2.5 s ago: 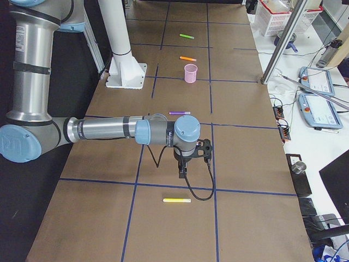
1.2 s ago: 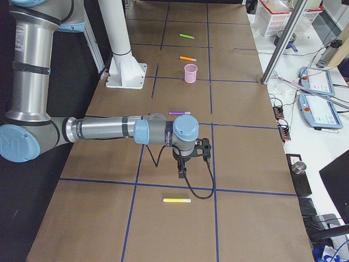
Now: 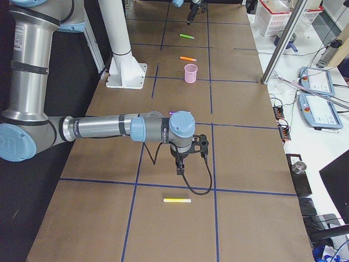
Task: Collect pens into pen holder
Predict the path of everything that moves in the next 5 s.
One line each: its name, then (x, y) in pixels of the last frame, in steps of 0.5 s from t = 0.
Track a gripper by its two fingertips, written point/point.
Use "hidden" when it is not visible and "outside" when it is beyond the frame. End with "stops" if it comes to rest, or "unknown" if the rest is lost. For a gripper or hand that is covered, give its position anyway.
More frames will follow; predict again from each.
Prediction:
green pen: (187, 36) (187, 36) (187, 36) (187, 36) (187, 36) (189, 39) (192, 44) (194, 49) (193, 55) (193, 59) (195, 62)
robot's left gripper: (191, 23)/(187, 27) (191, 31)/(186, 35) (190, 34)/(186, 38) (189, 36)/(186, 38) (188, 37)/(187, 38) (190, 37)/(189, 38) (196, 40)/(195, 41) (199, 44)/(198, 45) (192, 56)/(191, 57) (195, 56)/(194, 57) (197, 58)/(196, 60)

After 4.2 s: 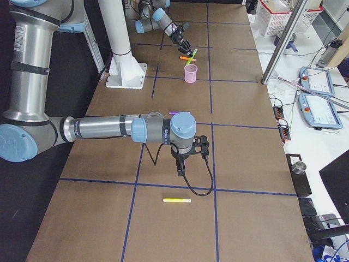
green pen: (191, 57) (194, 60) (194, 65) (192, 71) stops
yellow pen: (177, 200) (177, 200) (177, 200) (177, 200) (177, 200) (177, 200) (177, 200) (177, 200) (177, 200) (179, 197) (187, 180)
robot's left gripper: (192, 57)/(191, 58) (197, 57)/(196, 58) (197, 58)/(195, 61) (199, 52)/(195, 58) (202, 50)/(199, 56) stops
robot's right gripper: (179, 153)/(180, 172) (179, 153)/(180, 172) (179, 153)/(180, 172) (179, 163)/(180, 180) (185, 185)/(185, 203) (182, 189)/(181, 206) (178, 191)/(176, 206) (177, 192)/(175, 206) (176, 194)/(175, 204) (175, 198)/(175, 201) (182, 192)/(182, 195)

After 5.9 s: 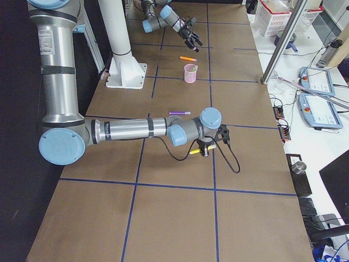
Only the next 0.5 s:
yellow pen: (203, 150) (206, 94)
robot's right gripper: (205, 130)/(206, 133) (208, 84)/(208, 87)

